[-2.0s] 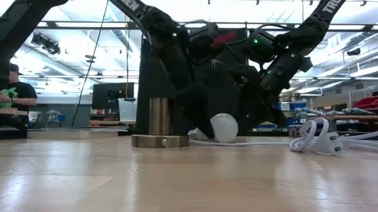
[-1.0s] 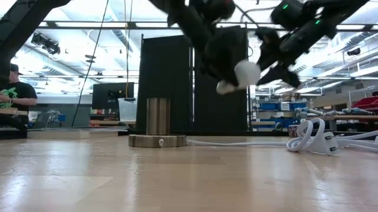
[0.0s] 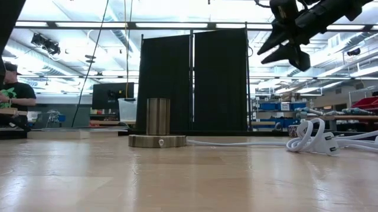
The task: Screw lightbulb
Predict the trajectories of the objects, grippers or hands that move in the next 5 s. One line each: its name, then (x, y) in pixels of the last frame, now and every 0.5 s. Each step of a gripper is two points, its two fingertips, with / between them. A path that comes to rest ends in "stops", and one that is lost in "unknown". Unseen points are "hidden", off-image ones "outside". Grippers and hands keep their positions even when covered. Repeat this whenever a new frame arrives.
white light bulb: hidden hidden hidden (207, 6) (193, 35) (181, 50) (172, 60) (161, 68) (162, 67) (165, 62) (167, 61)
robot's left gripper: outside outside outside (207, 25)/(213, 9) (192, 58)/(198, 45) (178, 77)/(184, 68) (173, 78)/(179, 70) (160, 90)/(164, 82) (164, 87)/(168, 79) (170, 79)/(173, 70) (170, 81)/(171, 75)
robot's right gripper: (256, 53)/(260, 61) (251, 45)/(254, 55) (250, 41)/(253, 52) (240, 16)/(241, 28) (219, 27)/(220, 40) (201, 40)/(204, 52) (191, 51)/(195, 62) (190, 57)/(194, 66) (190, 61)/(194, 70) (192, 63)/(196, 72) (191, 72)/(194, 80)

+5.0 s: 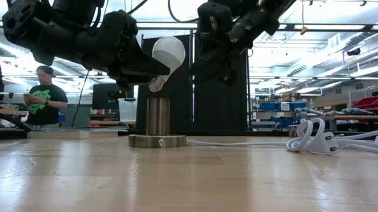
white light bulb: (167, 61) (168, 66) (166, 69) (164, 76) (164, 77) (162, 74) (161, 68) (161, 72) (159, 74) (159, 75) (181, 84)
robot's left gripper: (170, 81)/(171, 75) (173, 85)/(174, 79) (173, 91)/(175, 85) (169, 99)/(172, 95) (170, 99)/(172, 94) (171, 94)/(175, 86) (169, 91)/(172, 81) (169, 90)/(171, 79) (166, 98)/(167, 89) (163, 104)/(164, 96) (160, 113)/(161, 107)
robot's right gripper: (190, 73)/(194, 81) (185, 72)/(189, 80) (184, 68)/(187, 77) (182, 65)/(186, 75) (183, 67)/(187, 77) (182, 65)/(185, 74) (182, 64)/(185, 74) (183, 65)/(186, 74) (183, 64)/(186, 74) stops

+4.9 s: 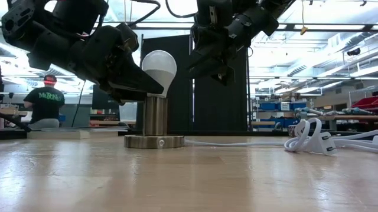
white light bulb: (158, 75) (242, 110) (292, 131) hidden hidden hidden hidden hidden hidden hidden hidden
brushed metal lamp base: (155, 127) (158, 127) (163, 127) (167, 127) stops
robot's left gripper: (162, 108)/(163, 101) (159, 117)/(160, 110) (152, 116)/(158, 108) (168, 95)/(174, 79) (187, 61)/(193, 53) (196, 40)/(201, 33) outside outside outside outside outside
robot's right gripper: (185, 66)/(188, 76) (186, 67)/(189, 76) outside/(263, 12) (338, 115)/(343, 117) (358, 123)/(361, 125) (343, 98)/(346, 101) (368, 10)/(367, 14) outside outside stops

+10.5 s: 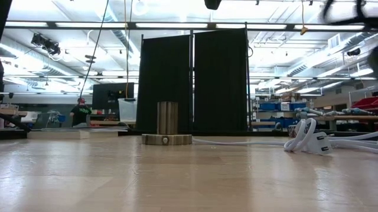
white light bulb: hidden hidden hidden hidden (365, 128) (331, 129) (334, 129) (349, 130) (352, 129) (333, 129) (312, 129)
brushed metal lamp base: (167, 127) (158, 127) (154, 127) (154, 127) (154, 127) (149, 127) stops
white power cord with plug: (314, 140) (295, 136) (287, 135) (287, 135) (287, 135) (270, 134) (266, 134) stops
robot's left gripper: outside outside outside outside outside (246, 8)/outside (253, 18)/outside (268, 46)/(284, 24) (271, 57)/(282, 41) (277, 59)/(289, 45) (269, 74)/(286, 64)
robot's right gripper: outside (373, 111)/(373, 111) outside outside outside (333, 101)/(333, 101) (316, 34)/(317, 35) outside outside (363, 94)/(370, 98) (354, 113)/(363, 114)

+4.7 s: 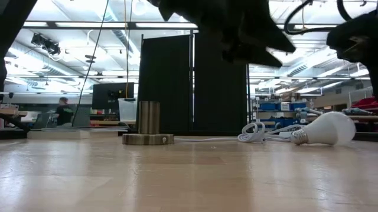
white light bulb: (326, 129) (303, 129) (284, 129) (285, 129) (287, 129) (268, 130) (247, 130) (243, 129) stops
robot's left gripper: (280, 65)/(293, 52) (268, 75)/(286, 64) (266, 81)/(282, 70) (260, 99)/(274, 89) (261, 99)/(276, 89) (264, 96)/(278, 87) (251, 104)/(263, 101) (244, 109)/(244, 114) (233, 112)/(243, 114) (239, 101)/(253, 98) (237, 103)/(256, 96)
robot's right gripper: outside (337, 119)/(343, 120) (305, 126)/(308, 127) (275, 114)/(278, 116) (313, 115)/(315, 116) (318, 127)/(319, 128) (291, 130)/(292, 131) (294, 121)/(295, 122) (295, 123)/(299, 127) (287, 110)/(297, 119) (301, 101)/(309, 110)

